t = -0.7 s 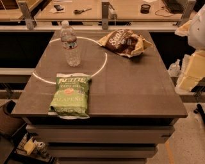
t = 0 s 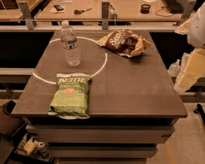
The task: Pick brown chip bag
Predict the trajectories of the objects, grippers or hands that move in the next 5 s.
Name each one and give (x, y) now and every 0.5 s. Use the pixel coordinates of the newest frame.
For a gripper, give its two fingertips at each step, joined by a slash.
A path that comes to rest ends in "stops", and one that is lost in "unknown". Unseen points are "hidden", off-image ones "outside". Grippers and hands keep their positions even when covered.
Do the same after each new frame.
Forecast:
brown chip bag: (125, 43) (125, 43) (125, 43) (125, 43) (125, 43) (125, 43) (125, 43) (124, 42) (122, 40) (120, 37) (119, 36)
robot gripper: (178, 89)/(177, 79) (170, 80)/(171, 71) (162, 71)/(164, 62) (159, 59)/(161, 52) (151, 55)/(153, 48) (143, 54)/(145, 47) (135, 53)/(137, 45) (132, 51)/(133, 44) (126, 50)/(128, 42) (121, 50)/(123, 41) (119, 50)/(122, 41)

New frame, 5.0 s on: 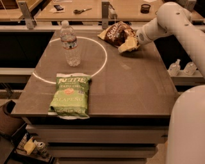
brown chip bag: (119, 36) (119, 35) (119, 35) (119, 35) (119, 35) (119, 35) (119, 35) (119, 25) (119, 16) (120, 8) (124, 1)
robot gripper: (119, 50)/(122, 41) (121, 48)/(122, 41) (122, 46)/(122, 42) (122, 45)/(123, 42) (122, 45)/(123, 42) (123, 45)/(123, 42) (123, 45)/(123, 43) (122, 37)/(123, 33) (122, 28)/(123, 25) (124, 20)/(125, 16) (129, 10)/(130, 6)

